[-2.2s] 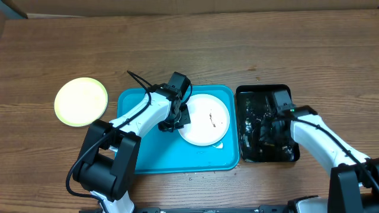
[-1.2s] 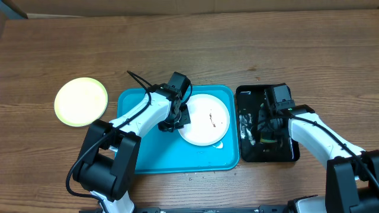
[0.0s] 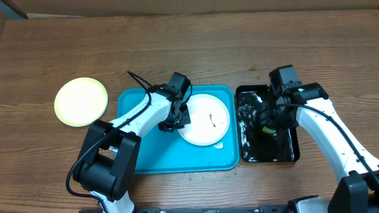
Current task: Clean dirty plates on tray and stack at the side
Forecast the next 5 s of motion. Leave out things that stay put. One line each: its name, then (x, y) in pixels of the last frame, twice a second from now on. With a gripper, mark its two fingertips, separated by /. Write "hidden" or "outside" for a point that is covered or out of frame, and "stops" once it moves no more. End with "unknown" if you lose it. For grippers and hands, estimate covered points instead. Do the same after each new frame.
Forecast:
green and yellow sponge: (269, 122) (269, 122) (264, 121) (263, 119) (238, 110) (221, 113) (217, 116) (218, 119) (218, 120) (214, 119) (213, 113)
robot's right gripper: (271, 121)/(271, 121) (271, 121)/(271, 121) (263, 120)/(263, 120) (268, 123)/(269, 123) (238, 111)/(239, 111) (220, 118)/(220, 118) (225, 115)/(225, 115) (222, 118)/(232, 117) (226, 121)/(226, 121) (213, 123)/(214, 123) (216, 109)/(216, 109)

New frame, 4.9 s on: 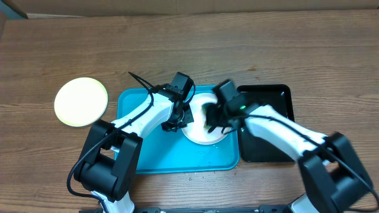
green and yellow sponge: (210, 116) (225, 102) (215, 110) (204, 115) (200, 120) (202, 122) (205, 115) (209, 106) (208, 104) (204, 108) (201, 111)
robot's right gripper: (210, 120)/(211, 120) (230, 102)/(230, 102) (214, 113)/(214, 113) (204, 119)/(204, 119) (201, 124)/(201, 124) (204, 126)/(204, 126) (209, 122)/(209, 122) (207, 107)/(207, 107) (243, 111)/(243, 111) (223, 107)/(223, 107) (203, 116)/(203, 116)

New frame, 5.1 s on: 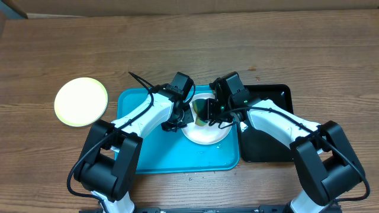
white plate: (207, 119) (207, 119) (207, 119) (207, 119) (207, 119) (207, 119) (207, 119) (207, 118) (206, 119) (205, 120) (195, 119)
green and yellow sponge: (200, 112) (198, 112) (197, 114) (200, 116) (213, 111) (233, 110) (251, 112) (262, 119) (264, 121) stops
robot's left gripper: (181, 126)/(181, 125) (181, 126)/(181, 125) (181, 126)/(181, 125) (181, 126)/(181, 125) (181, 126)/(181, 125) (181, 126)/(181, 126) (181, 125)/(181, 125) (180, 126)/(181, 125) (179, 126)/(182, 125) (179, 127)/(180, 126) (168, 122)/(168, 122)
robot's right gripper: (201, 115)/(201, 115) (198, 113)/(198, 113) (196, 118)/(196, 118) (200, 123)/(200, 123) (213, 111)/(213, 111) (216, 103)/(216, 103) (260, 114)/(260, 115) (261, 112)/(269, 113) (265, 116)/(266, 116) (254, 111)/(262, 113) (245, 114)/(247, 115)

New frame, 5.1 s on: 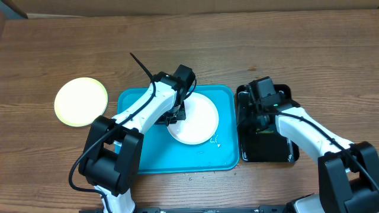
white plate: (192, 118) (176, 109) (182, 99) (191, 98) (196, 99) (178, 94) (95, 85) (68, 97) (70, 100) (75, 101) (81, 102)
robot's left gripper: (166, 121)/(166, 121) (148, 106)/(148, 106) (159, 98)/(159, 98) (179, 95)/(179, 95) (182, 95)/(183, 95) (159, 91)/(159, 91) (70, 96)/(71, 96) (42, 117)/(42, 116) (54, 114)/(68, 89) (85, 87)/(102, 68) (74, 93)/(94, 74)
robot's right gripper: (241, 116)/(242, 116) (238, 113)/(241, 113) (257, 108)/(266, 111) (254, 106)/(280, 113) stops

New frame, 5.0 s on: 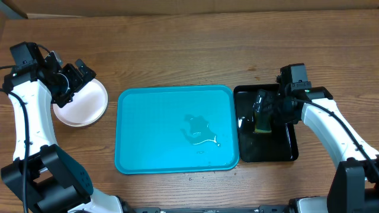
robot's left gripper: (74, 93)/(94, 74) (74, 93)/(94, 74) (74, 93)/(94, 74) (74, 93)/(94, 74) (74, 93)/(94, 74) (74, 93)/(94, 74) (74, 93)/(94, 74) (74, 93)/(94, 74) (74, 93)/(94, 74) (88, 69)/(117, 57) (87, 92)/(127, 94)
robot's right gripper: (255, 106)/(281, 113) (256, 102)/(282, 109) (282, 94)/(314, 97) (299, 122)/(336, 112) (281, 119)/(317, 109) (267, 125)/(298, 118) stops

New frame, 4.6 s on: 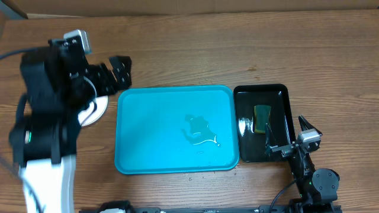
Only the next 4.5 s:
robot's left gripper: (95, 67)/(127, 59) (93, 108)/(130, 109) (98, 114)/(134, 120) (79, 118)/(121, 127) (96, 119)/(127, 116) (101, 127)/(132, 123) stops

